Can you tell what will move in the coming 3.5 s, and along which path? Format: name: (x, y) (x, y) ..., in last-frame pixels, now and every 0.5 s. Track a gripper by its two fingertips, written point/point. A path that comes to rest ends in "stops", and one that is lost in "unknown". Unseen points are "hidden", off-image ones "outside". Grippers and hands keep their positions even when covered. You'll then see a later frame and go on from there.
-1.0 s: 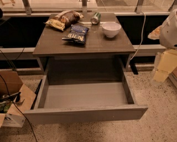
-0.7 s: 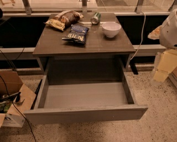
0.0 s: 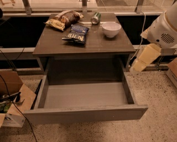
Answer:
robot gripper: (134, 73)/(132, 71) (117, 66)/(116, 63) (106, 61)/(105, 59) (105, 57)/(104, 54) (112, 55)/(111, 53) (162, 44)/(161, 42) outside outside

